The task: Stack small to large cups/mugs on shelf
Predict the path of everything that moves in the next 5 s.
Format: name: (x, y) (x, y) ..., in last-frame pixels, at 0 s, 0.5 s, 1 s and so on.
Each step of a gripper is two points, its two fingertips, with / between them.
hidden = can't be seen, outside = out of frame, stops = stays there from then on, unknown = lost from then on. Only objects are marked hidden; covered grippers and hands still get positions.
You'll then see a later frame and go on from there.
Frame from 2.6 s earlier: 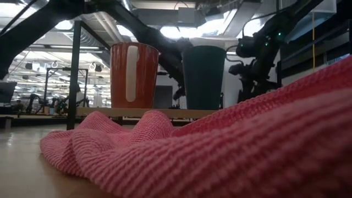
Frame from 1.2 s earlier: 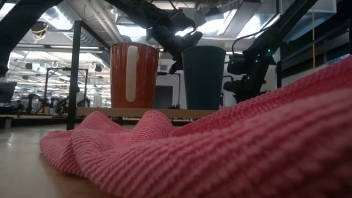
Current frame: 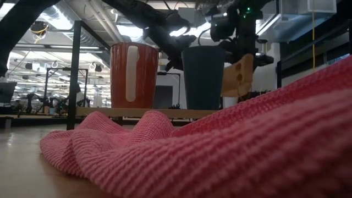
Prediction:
tan mug: (236, 79) (243, 75) (251, 70) (264, 81) (264, 94) (262, 86) (267, 98) stops
robot's left gripper: (196, 73)/(198, 71) (187, 55)/(189, 53) (186, 56)/(188, 54) stops
robot's right gripper: (241, 84)/(244, 85) (257, 64)/(261, 64) (264, 78)/(268, 78) (277, 88)/(282, 88) (275, 89)/(282, 89) (272, 78)/(280, 78) (275, 78)/(282, 78) (254, 79)/(255, 79) (245, 85)/(245, 85) (233, 82)/(233, 82) (244, 84)/(245, 84)

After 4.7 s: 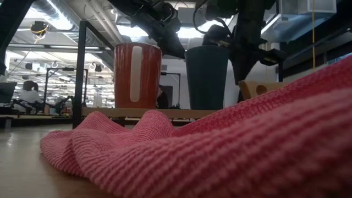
tan mug: (264, 98) (265, 98) (265, 98) (265, 98) (267, 98) (277, 96) (277, 95) (277, 95) (277, 95) (274, 93) (271, 95)
robot's right gripper: (237, 85)/(237, 85) (247, 83)/(247, 83) (249, 78)/(250, 78) (245, 78)/(245, 78) (240, 89)/(241, 89) (256, 89)/(257, 89) (263, 87)/(263, 87) (259, 81)/(260, 81) (267, 83)/(267, 83) (267, 89)/(268, 89) (269, 89)/(269, 89)

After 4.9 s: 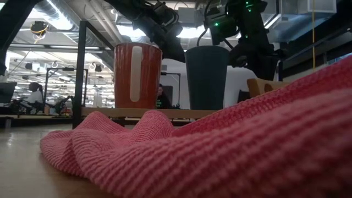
tan mug: (271, 96) (271, 95) (276, 92) (278, 91) stops
robot's right gripper: (268, 89)/(268, 89) (266, 88)/(266, 88) (265, 86)/(265, 86) (256, 84)/(256, 84) (243, 86)/(244, 86) (251, 82)/(251, 82) (265, 79)/(265, 79) (272, 73)/(272, 73) (264, 75)/(264, 75) (263, 77)/(263, 77) (260, 78)/(260, 78)

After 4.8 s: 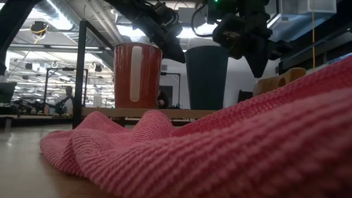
robot's left gripper: (185, 62)/(186, 61) (185, 62)/(186, 61) (185, 62)/(186, 61) (185, 63)/(186, 61) (187, 59)/(188, 57) (188, 27)/(189, 23) outside outside outside outside outside
robot's right gripper: (257, 77)/(257, 77) (265, 77)/(265, 77) (264, 84)/(264, 84) (264, 84)/(264, 84) (247, 60)/(248, 61) outside outside outside outside outside outside

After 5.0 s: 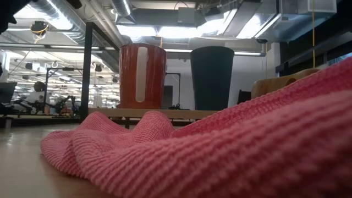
robot's left gripper: outside outside outside (99, 8)/(95, 2) (104, 34)/(101, 29) (104, 52)/(102, 48) (101, 69)/(99, 65) (100, 73)/(98, 70) stops
robot's right gripper: outside outside outside outside (306, 3)/(303, 4) (301, 17)/(299, 18) (300, 28)/(298, 29) stops

